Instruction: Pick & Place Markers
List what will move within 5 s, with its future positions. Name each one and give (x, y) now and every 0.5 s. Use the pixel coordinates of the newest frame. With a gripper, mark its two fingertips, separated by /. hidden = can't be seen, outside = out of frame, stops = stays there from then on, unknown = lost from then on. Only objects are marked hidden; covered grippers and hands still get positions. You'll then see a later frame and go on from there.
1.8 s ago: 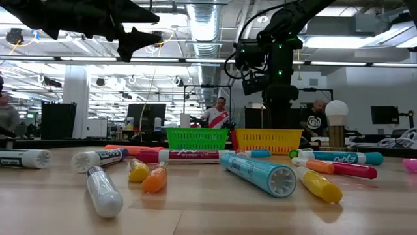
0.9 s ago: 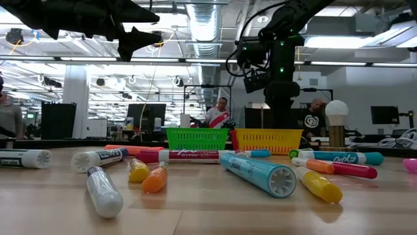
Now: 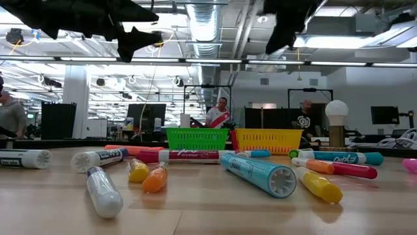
robot's left gripper: (162, 38)/(158, 19) (176, 64)/(175, 47) (169, 92)/(167, 79) (149, 106)/(144, 93) (136, 141)/(129, 132) (141, 142)/(134, 137) (140, 157)/(132, 156) (149, 156)/(141, 155) (150, 155)/(144, 156) (148, 155)/(146, 155) (150, 154)/(149, 153)
robot's right gripper: (268, 48)/(267, 52) (286, 16)/(285, 22) (310, 1)/(308, 8) (324, 6)/(321, 14) (321, 30)/(319, 38) (317, 38)/(314, 46) (317, 38)/(314, 45) (317, 38)/(314, 45) (317, 38)/(314, 45) (317, 37)/(314, 45) (317, 27)/(314, 37)

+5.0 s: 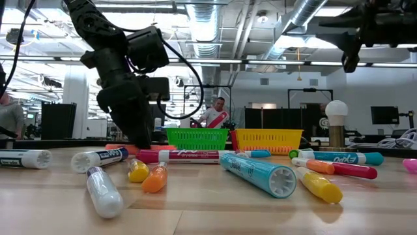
orange highlighter: (141, 149) (155, 130) (174, 72) (194, 19) (211, 14) (222, 6) stops
robot's left gripper: (150, 154)/(149, 153) (163, 144)/(163, 142) (185, 65)/(185, 60) (201, 16)/(201, 9) (217, 11)/(217, 4) (229, 1)/outside stops
robot's right gripper: (317, 27)/(314, 37) (317, 23)/(314, 33) (316, 21)/(314, 31) (302, 17)/(300, 27) (272, 29)/(271, 41) (239, 6)/(236, 29) (221, 5)/(219, 27) outside/(217, 19) outside/(214, 22) (215, 6)/(215, 15) (215, 8)/(215, 14)

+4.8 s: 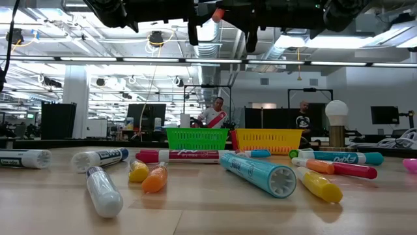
orange highlighter: (223, 6) (223, 7) (225, 22) (227, 37) (241, 51) (254, 64) (261, 85) (263, 110) (264, 121) (264, 120) (263, 125)
robot's left gripper: (229, 2)/outside (229, 5)/outside (226, 9)/outside (208, 26)/(208, 6) (185, 48)/(185, 29) (181, 55)/(182, 37) (182, 52)/(182, 35) (177, 57)/(176, 41) (159, 52)/(155, 36) stops
robot's right gripper: (215, 8)/(215, 13) (215, 8)/(215, 14) (215, 15)/(215, 20) (219, 45)/(220, 50) (238, 80)/(239, 83) (259, 77)/(260, 79) (263, 100)/(263, 100) (271, 128)/(270, 128) (271, 130)/(270, 129) stops

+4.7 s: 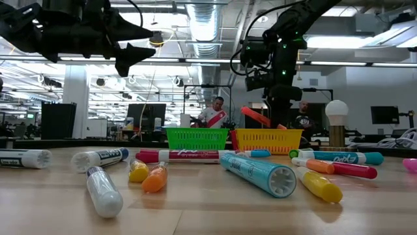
orange highlighter: (264, 120) (262, 128) (262, 138) (262, 140) hidden hidden hidden hidden hidden hidden hidden
robot's left gripper: (157, 51)/(153, 35) (157, 51)/(153, 34) (157, 49)/(153, 32) (157, 49)/(153, 32) (157, 49)/(153, 32) (157, 49)/(153, 32) (157, 49)/(153, 32) (157, 49)/(153, 32) (157, 47)/(152, 29) (152, 32)/(141, 9) (141, 5)/outside
robot's right gripper: (271, 130)/(271, 129) (270, 140)/(269, 139) (272, 148)/(271, 147) (267, 144)/(265, 142) (261, 117)/(260, 116) (266, 95)/(265, 96) (266, 55)/(264, 60) (256, 29)/(253, 37) outside/(238, 3) outside/(239, 5) (236, 45)/(243, 63)

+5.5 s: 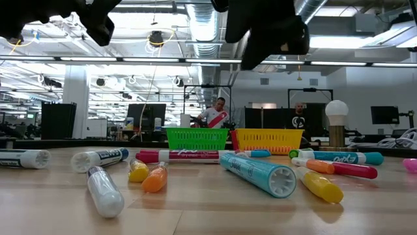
light blue Sharpie highlighter: (257, 174) (257, 174) (257, 174) (257, 174) (257, 174) (257, 174) (255, 173) (253, 172) (227, 147) hidden hidden
white marker with yellow cap: (319, 184) (319, 184) (319, 184) (319, 184) (319, 184) (319, 184) (323, 183) (328, 181) stops
robot's left gripper: outside outside outside outside (126, 0)/outside stops
robot's right gripper: (236, 42)/(249, 67) (229, 61)/(258, 97) (232, 101)/(260, 124) (227, 138)/(258, 153) (231, 153)/(264, 164) (228, 184)/(260, 190) (239, 187)/(251, 188) (227, 177)/(238, 180) (205, 144)/(217, 149) (203, 60)/(212, 67) outside

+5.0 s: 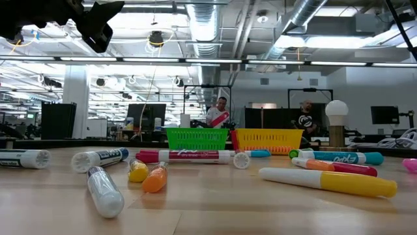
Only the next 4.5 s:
light blue Sharpie highlighter: hidden hidden hidden (234, 18) (233, 49) (238, 67) (250, 99) (262, 109) (265, 111) (266, 121)
robot's left gripper: (125, 3)/outside (125, 3)/outside (125, 3)/outside (130, 8)/outside (134, 12)/outside (129, 5)/outside (125, 1)/outside (125, 3)/outside stops
robot's right gripper: outside outside outside (232, 24)/(233, 26) (232, 53)/(233, 53) (235, 70)/(236, 70) (251, 109)/(251, 108) (263, 112)/(262, 111) (267, 117)/(266, 116) (261, 122)/(261, 121)

